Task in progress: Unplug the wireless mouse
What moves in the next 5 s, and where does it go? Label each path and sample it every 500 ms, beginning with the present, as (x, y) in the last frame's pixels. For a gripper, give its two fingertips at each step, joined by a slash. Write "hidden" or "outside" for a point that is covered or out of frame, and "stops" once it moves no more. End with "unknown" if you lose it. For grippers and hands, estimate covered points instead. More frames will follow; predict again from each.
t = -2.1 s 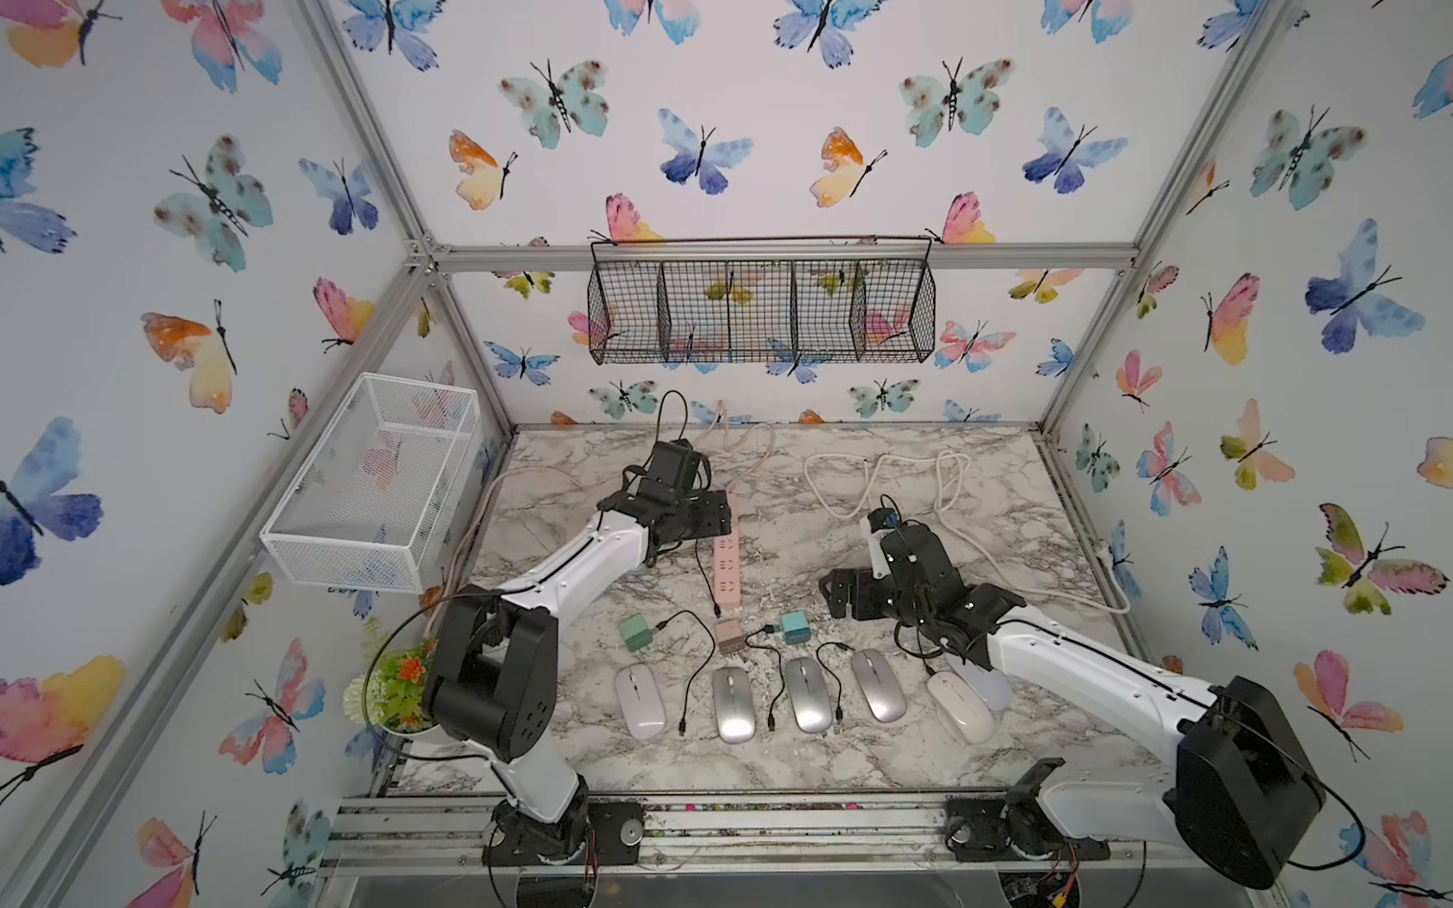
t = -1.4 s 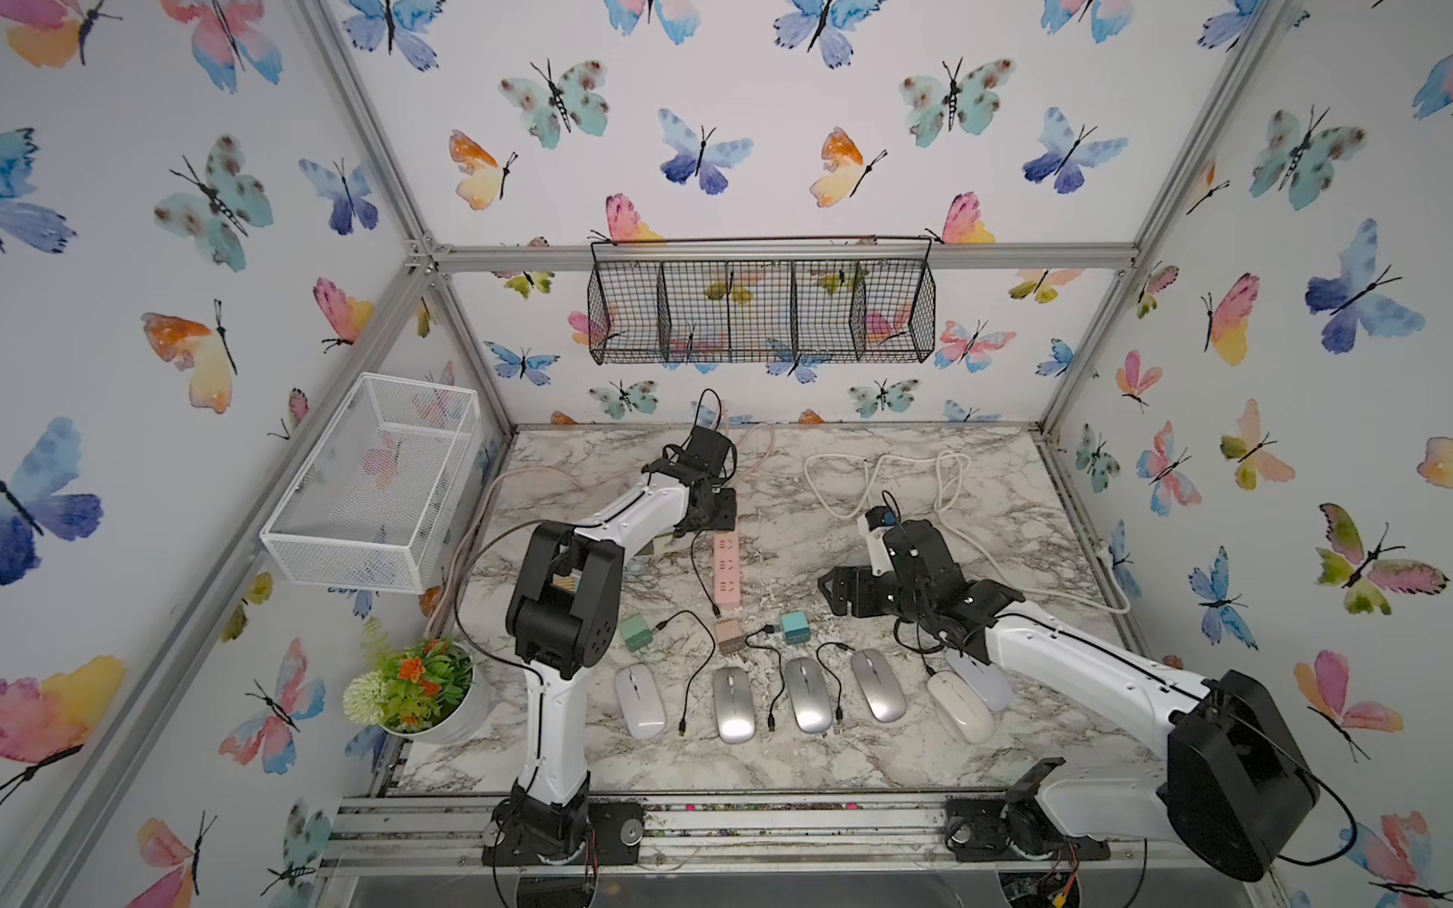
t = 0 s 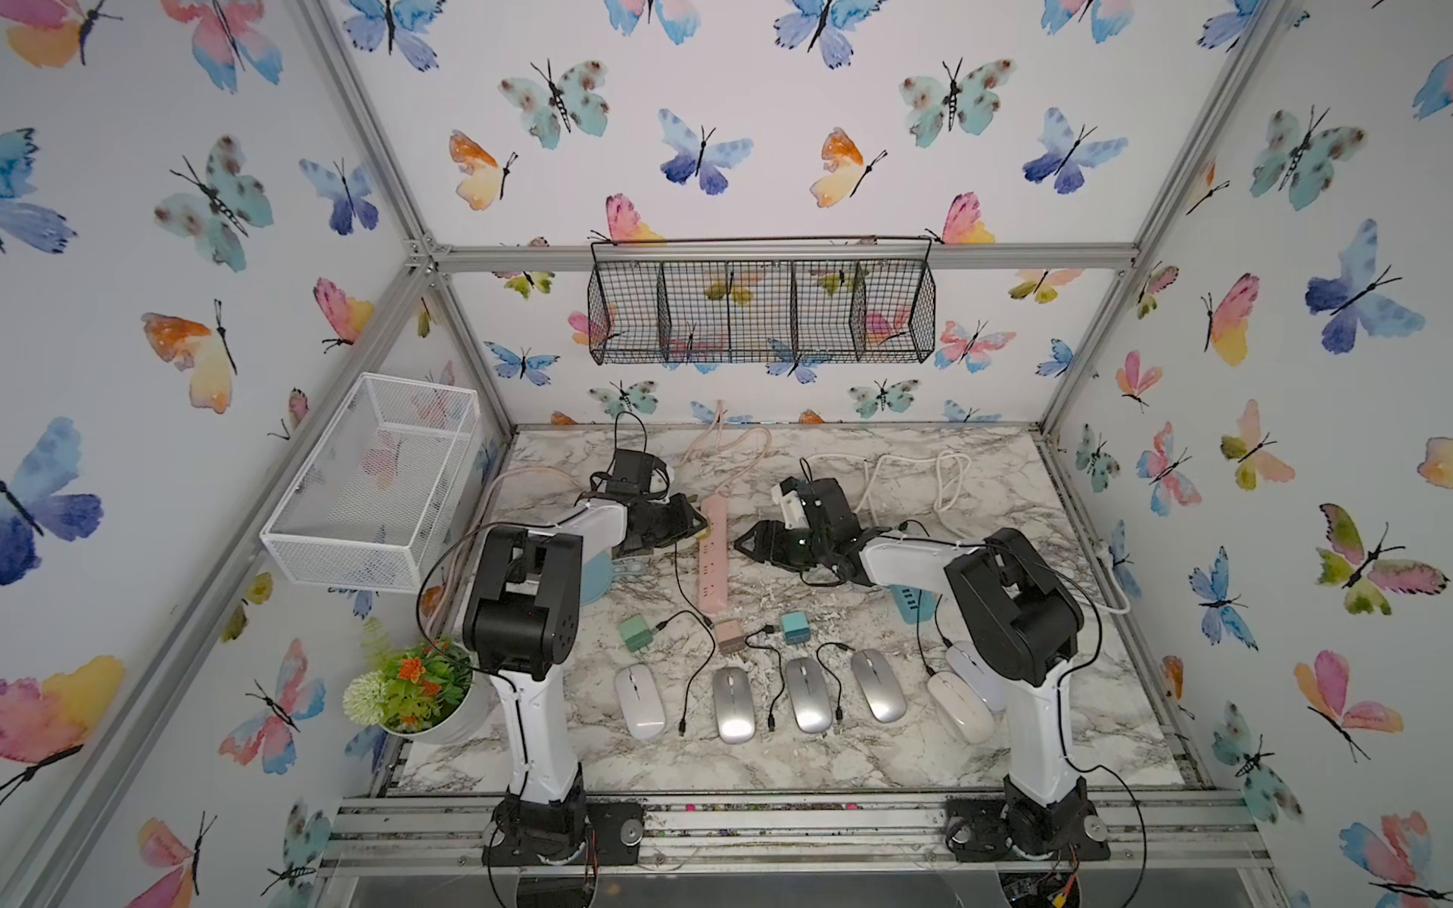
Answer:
yellow USB charger: (702, 533) (702, 533) (702, 533) (702, 533) (698, 534) (692, 536) (691, 535) (690, 534) (688, 524) (681, 508) (665, 470)
black USB cable: (679, 572) (679, 572) (679, 572) (679, 572) (676, 573) (672, 574) (672, 573) (672, 572) (679, 565) (663, 552) (647, 524)
robot's left gripper: (693, 528)/(704, 523) (695, 529)/(705, 523) (694, 529)/(704, 523) (694, 529)/(704, 523) (687, 531)/(697, 525) (683, 533)/(694, 527) (684, 534)/(695, 528) (682, 530)/(695, 525) (683, 515)/(696, 511) (675, 504)/(687, 499) (663, 470)/(676, 466)
robot's right gripper: (732, 545)/(754, 553) (708, 530)/(725, 539) (705, 532)/(716, 538) (710, 530)/(720, 535) (707, 532)/(717, 538) (705, 535)/(715, 540) (705, 536)/(715, 542) (705, 534)/(715, 540) (709, 534)/(719, 540) (711, 532)/(721, 538) (700, 525)/(709, 531)

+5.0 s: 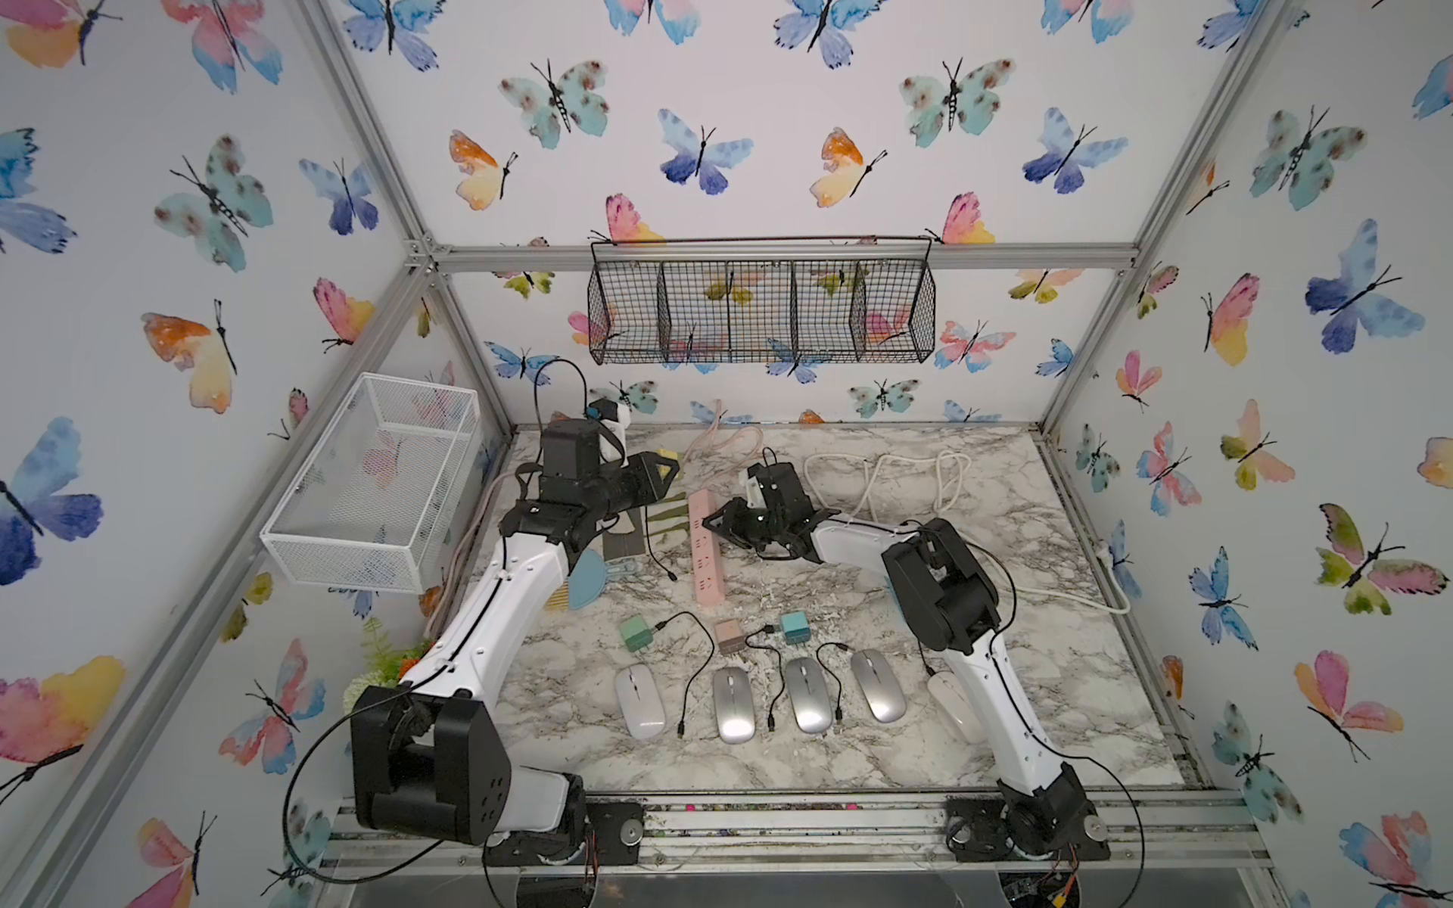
yellow USB charger: (665, 470) (678, 474) (690, 479) (747, 500) (762, 504) (764, 504) (766, 504) (775, 511) (783, 528) (804, 551) (829, 570)
black USB cable: (647, 524) (654, 533) (661, 543) (700, 552) (712, 555) (715, 556) (712, 546) (702, 530) (685, 526) (675, 534) (683, 554)
robot's left gripper: (663, 470)/(676, 466) (671, 486)/(683, 483) (690, 487)/(701, 486) (747, 504)/(756, 507) (761, 510)/(770, 513) (765, 511)/(774, 515) (752, 502)/(771, 511) (736, 493)/(748, 499) (729, 497)/(731, 498) (690, 482)/(692, 483) (707, 510)/(710, 510)
robot's right gripper: (700, 525)/(709, 531) (713, 522)/(731, 529) (776, 481)/(811, 470) (794, 524)/(819, 484) (759, 538)/(776, 494) (751, 527)/(764, 495) (758, 525)/(771, 496) (761, 526)/(774, 496) (766, 532)/(779, 503) (792, 559)/(809, 535) (828, 599)/(851, 591)

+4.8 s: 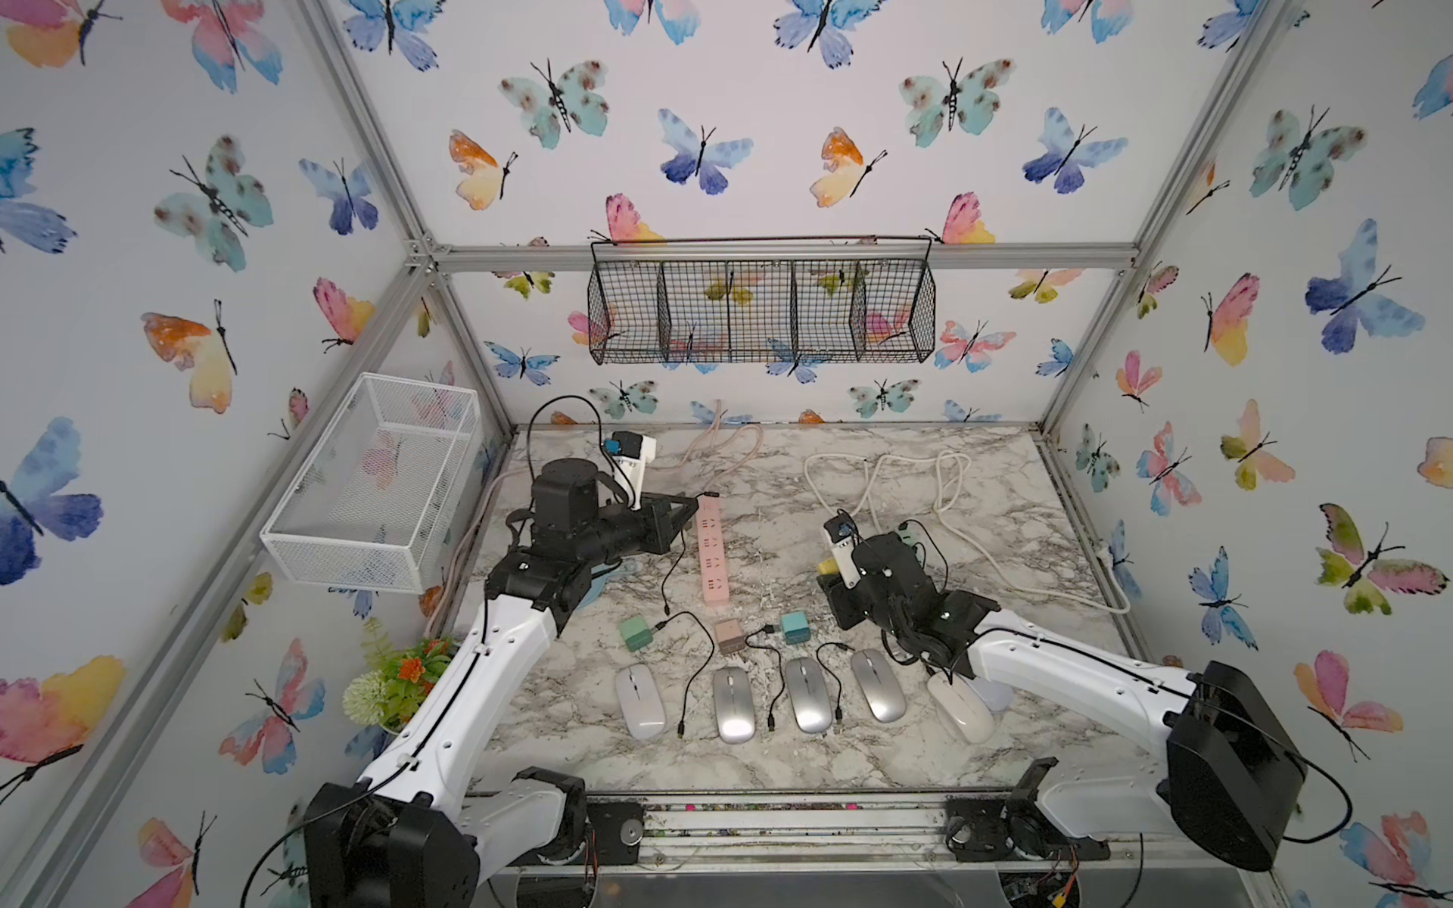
yellow USB charger: (829, 570) hidden hidden hidden hidden (858, 608) stops
black USB cable: (677, 549) (692, 561) (692, 561) (713, 561) (733, 562) (749, 563) (757, 571) (820, 593) (887, 627) (913, 640) (913, 642)
robot's left gripper: (695, 504)/(697, 504) (708, 511)/(711, 512) (708, 511)/(710, 512) (709, 509)/(711, 509) (739, 513)/(741, 513) (755, 512)/(757, 512) (751, 511)/(761, 510) (683, 494)/(727, 487) (677, 504)/(721, 496) (676, 512)/(721, 503) (678, 517)/(724, 508)
robot's right gripper: (818, 582)/(841, 570) (843, 611)/(866, 604) (847, 615)/(870, 609) (835, 595)/(867, 585) (786, 566)/(804, 541) (748, 572)/(756, 545) (744, 558)/(745, 556) (815, 571)/(817, 569) (871, 613)/(873, 611) (892, 626)/(894, 624) (881, 620)/(897, 612)

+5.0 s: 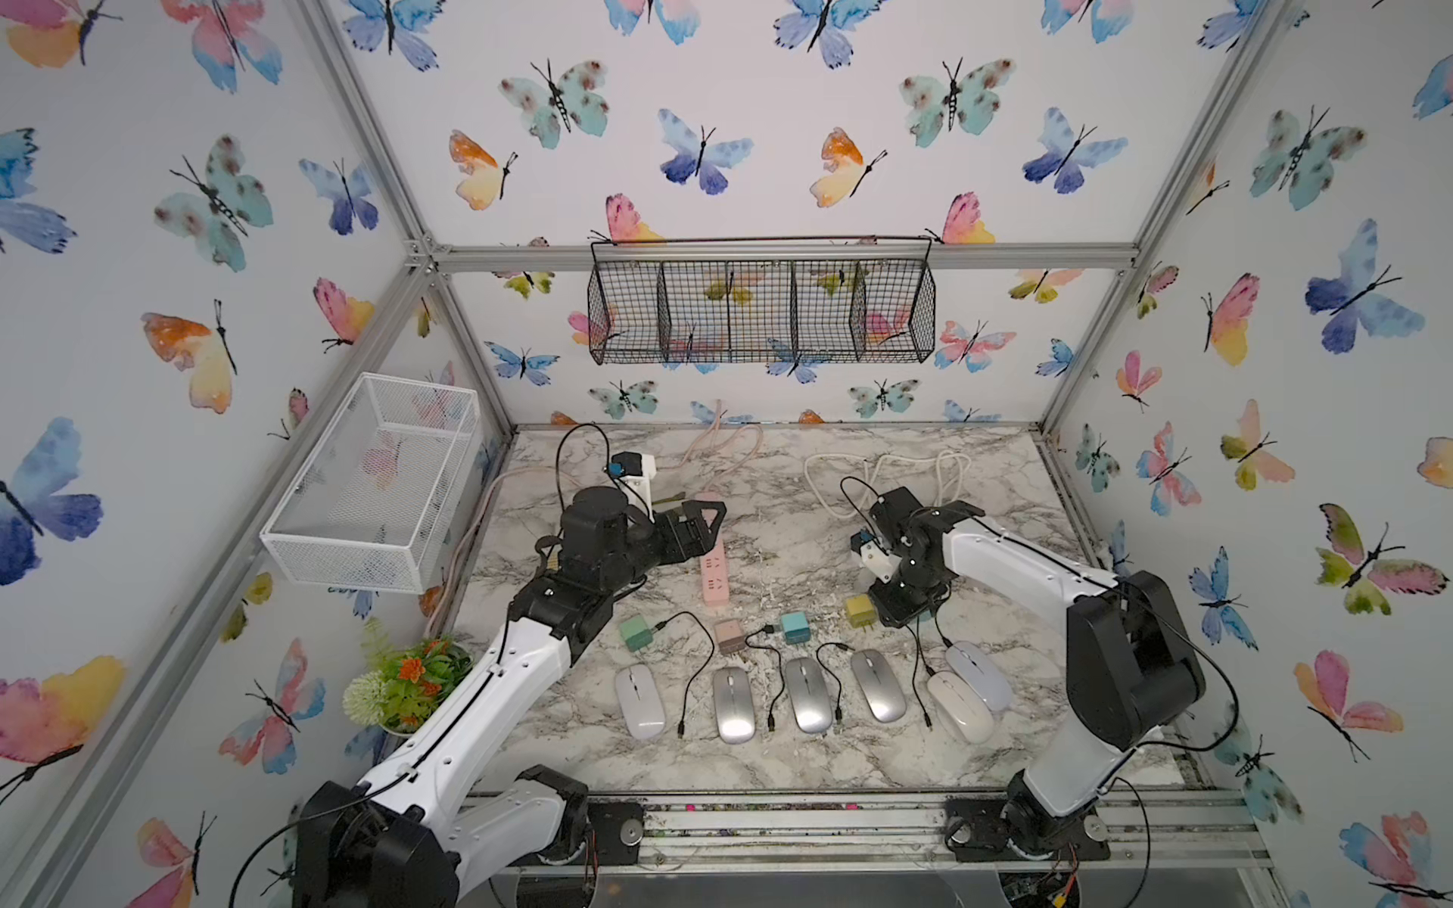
pale pink mouse: (960, 706) (960, 706) (960, 706) (957, 696) (950, 672) (944, 656) (943, 656) (938, 656) (933, 655) (931, 640) (914, 605)
lavender mouse: (978, 676) (978, 676) (978, 676) (975, 666) (968, 640) (963, 622) (963, 622) hidden hidden hidden hidden
teal power strip: (906, 581) (905, 580) (904, 577) (898, 566) (891, 544) (885, 529) stops
green USB charger: hidden hidden (901, 543) (897, 532) (887, 513) (881, 499) stops
black USB cable: (924, 608) (923, 605) (922, 597) (920, 582) (916, 556) (913, 538) (913, 538) (915, 538) (915, 537) (917, 529) (915, 513)
robot's left gripper: (678, 517)/(723, 507) (706, 537)/(752, 533) (760, 567)/(804, 572) (767, 565)/(810, 571) (754, 563)/(799, 570) (748, 566)/(793, 571) (729, 544)/(762, 535) (718, 553)/(749, 542) (718, 553)/(749, 542) (730, 546)/(761, 536) (809, 567)/(838, 565)
robot's right gripper: (881, 623)/(897, 614) (889, 600)/(907, 599) (915, 618)/(940, 625) (899, 625)/(932, 635) (893, 590)/(920, 599) (897, 550)/(930, 557) (923, 635)/(962, 643) (910, 661)/(949, 665) (909, 666)/(946, 668) (914, 648)/(949, 650) (892, 617)/(923, 614)

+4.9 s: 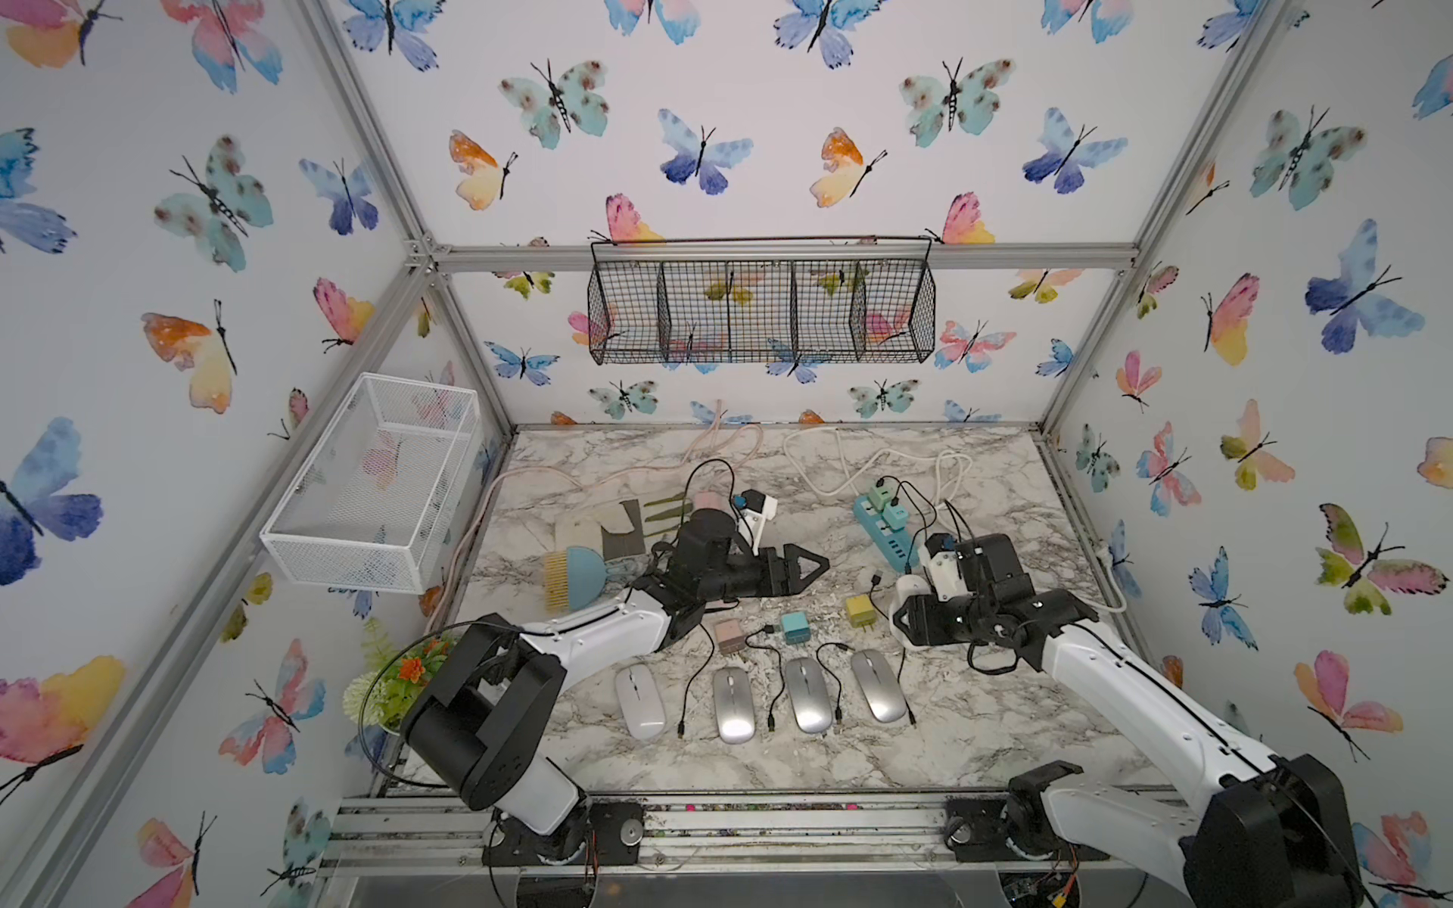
pale pink mouse: (915, 606) (905, 600) (897, 598) (893, 601) (892, 600) (888, 611) (922, 640) (935, 665) stops
robot's left gripper: (799, 566)/(829, 564) (853, 556)/(879, 557) (880, 551)/(894, 552) (891, 550)/(899, 550) (896, 546)/(898, 546) (895, 527)/(897, 527) (888, 529)/(891, 529) (882, 535)/(885, 535) (880, 542)/(882, 541) (876, 551)/(878, 551) (864, 551)/(866, 551)
robot's right gripper: (894, 620)/(925, 618) (885, 611)/(913, 604) (881, 614)/(908, 606) (877, 616)/(903, 609) (876, 618)/(902, 610) (875, 630)/(900, 624) (904, 644)/(938, 645) (917, 678)/(953, 680) (912, 678)/(948, 680) (908, 672)/(954, 676) (903, 585)/(936, 586)

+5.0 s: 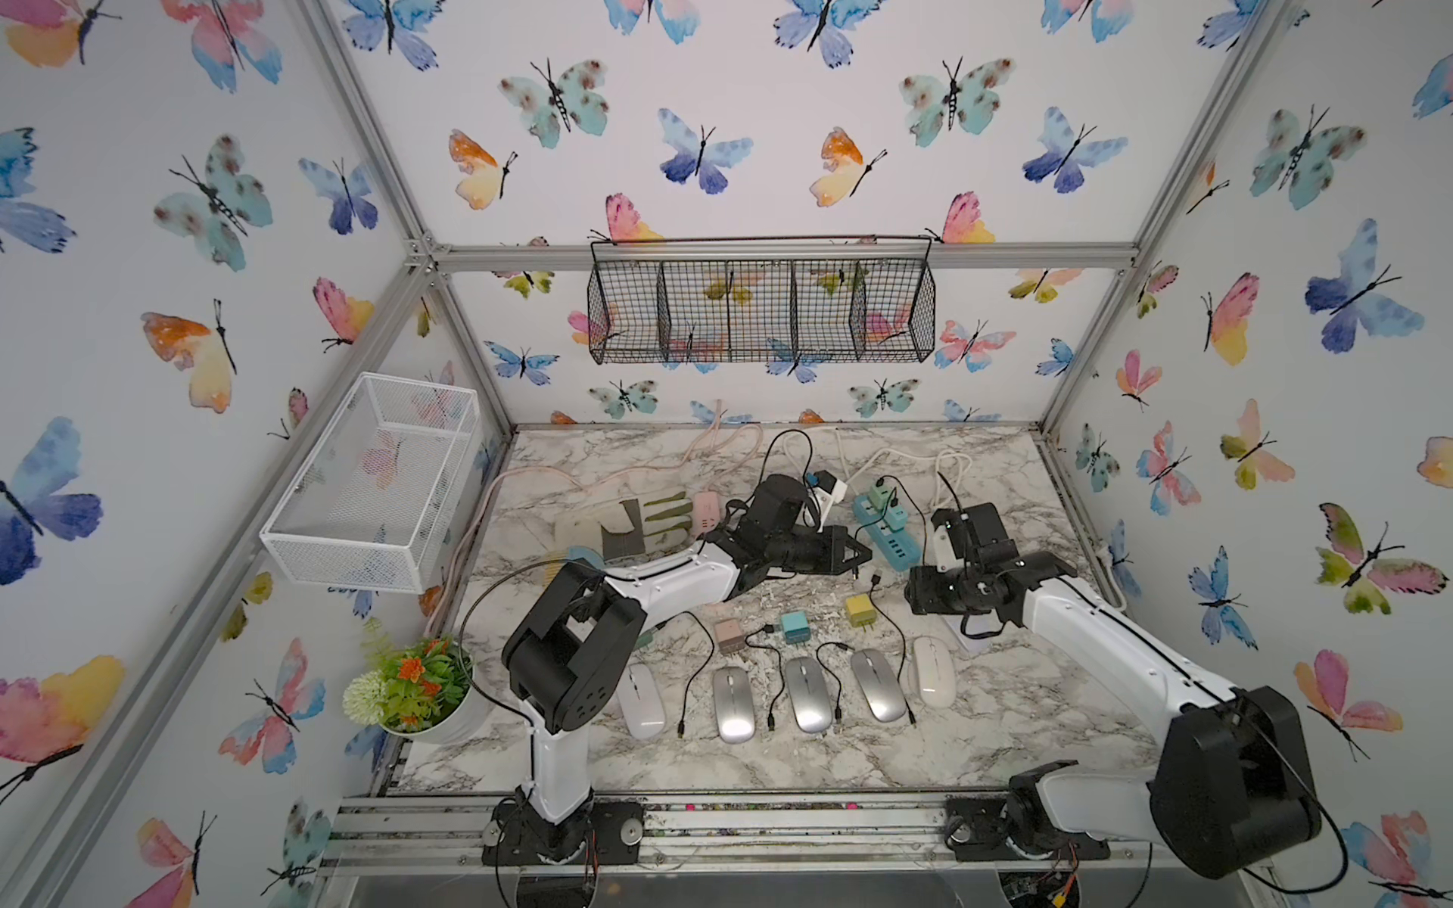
teal power strip: (885, 529) (885, 529) (885, 529) (885, 529) (883, 529) (879, 529) (876, 529) (870, 529) (861, 529) (850, 529) (847, 529)
black USB cable: (888, 511) (885, 506) (883, 504) (882, 506) (879, 513) (879, 522) (869, 531) stops
robot's left gripper: (865, 552)/(867, 552) (859, 536)/(862, 536) (859, 538)/(861, 538) (857, 545)/(859, 545) (858, 547)/(860, 547) (869, 564)/(886, 563) (822, 563)/(849, 559) (826, 534)/(853, 530) (830, 553)/(857, 543) (841, 546)/(863, 534) (846, 543)/(856, 535)
robot's right gripper: (905, 592)/(939, 593) (883, 531)/(910, 531) (881, 524)/(905, 519) (878, 515)/(898, 508) (881, 511)/(894, 508) (879, 507)/(892, 506) (878, 507)/(890, 507) (873, 508)/(886, 508) (866, 506)/(878, 508) stops

